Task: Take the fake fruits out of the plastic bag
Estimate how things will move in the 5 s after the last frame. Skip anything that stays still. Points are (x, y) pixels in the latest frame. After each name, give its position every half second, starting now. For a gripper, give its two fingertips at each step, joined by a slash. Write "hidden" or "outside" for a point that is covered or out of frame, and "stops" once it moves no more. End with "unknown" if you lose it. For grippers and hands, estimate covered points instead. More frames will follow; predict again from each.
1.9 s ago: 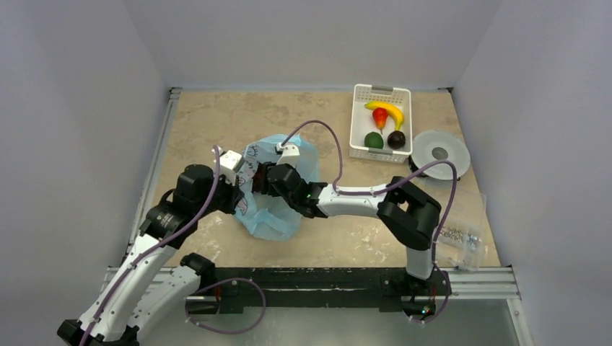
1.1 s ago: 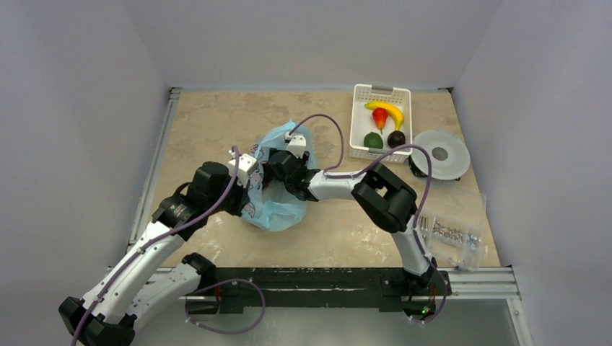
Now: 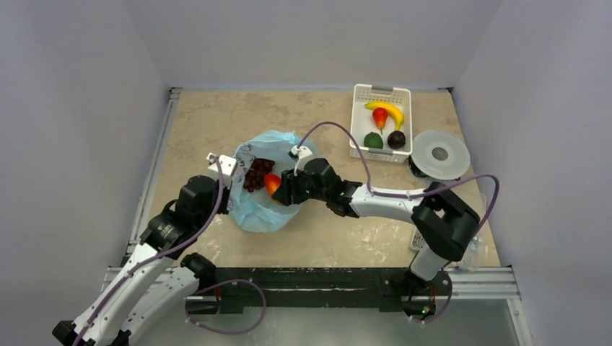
red-orange mango: (274, 184) (293, 159) (358, 130) (359, 135) (360, 136) hidden (360, 136) stops
robot's left gripper: (226, 189)/(227, 189) (229, 190)/(229, 190) (227, 190)/(228, 190) (228, 192)/(228, 192) (231, 193)/(232, 193) (235, 194)/(236, 195) stops
robot's right gripper: (274, 194)/(283, 190) (292, 173)/(301, 167) (360, 134)/(371, 137) (357, 123)/(368, 126) (354, 131)/(377, 135) (324, 135)/(349, 134) (293, 182)/(313, 170) (271, 196)/(288, 191) (254, 183)/(271, 182) (249, 180)/(269, 180) (256, 175)/(263, 175)

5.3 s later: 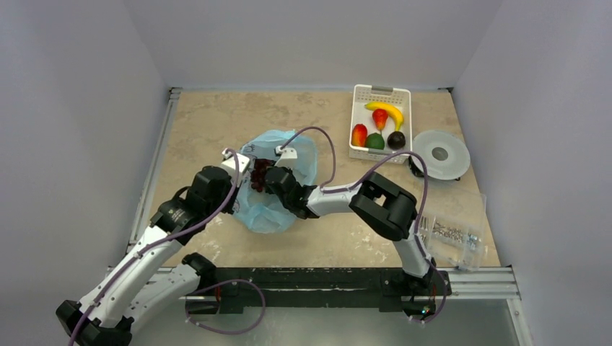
light blue plastic bag: (274, 182) (267, 187) (262, 175) (264, 173) (246, 166) (226, 160) (221, 157) stops
bunch of dark red grapes: (261, 175) (263, 173) (262, 165) (265, 177) (280, 177) (295, 175) (333, 146) (360, 126) (367, 122) stops
robot's left gripper: (232, 193)/(233, 193) (224, 184)/(225, 184) (214, 160)/(215, 161) (216, 155)/(217, 155) (198, 148)/(199, 148) (172, 164)/(174, 163) (161, 162)/(195, 151) (191, 150)/(223, 152) (205, 150)/(236, 157) (206, 150)/(238, 158) (189, 150)/(223, 156)
robot's right gripper: (266, 175)/(268, 175) (267, 176)/(268, 176) (263, 169)/(264, 168) (269, 179)/(270, 178) (279, 189)/(280, 189) (299, 177)/(301, 177) (339, 141)/(340, 142) (374, 115)/(375, 115) (364, 106)/(383, 111) (375, 116)/(401, 121) (407, 130)/(441, 134)

